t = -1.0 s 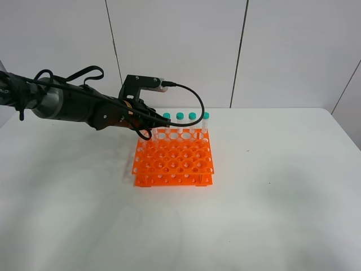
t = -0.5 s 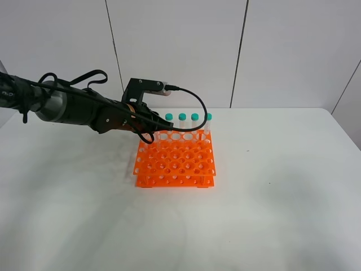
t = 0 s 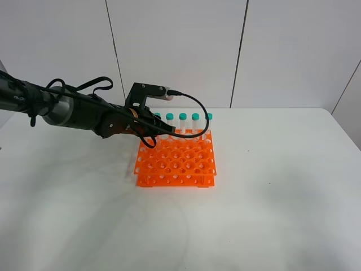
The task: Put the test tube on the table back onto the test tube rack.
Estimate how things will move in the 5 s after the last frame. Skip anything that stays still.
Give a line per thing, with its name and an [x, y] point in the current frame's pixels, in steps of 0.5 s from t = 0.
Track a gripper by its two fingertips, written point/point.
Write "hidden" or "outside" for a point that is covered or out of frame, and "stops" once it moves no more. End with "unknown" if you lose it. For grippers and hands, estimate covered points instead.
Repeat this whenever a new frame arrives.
black robot gripper: [174, 130]/[162, 121] [175, 134]/[164, 124] [168, 102]/[157, 89] [134, 88]/[123, 78] [98, 108]/[89, 96] [68, 130]/[57, 118] [45, 185]/[34, 166] outside outside outside outside

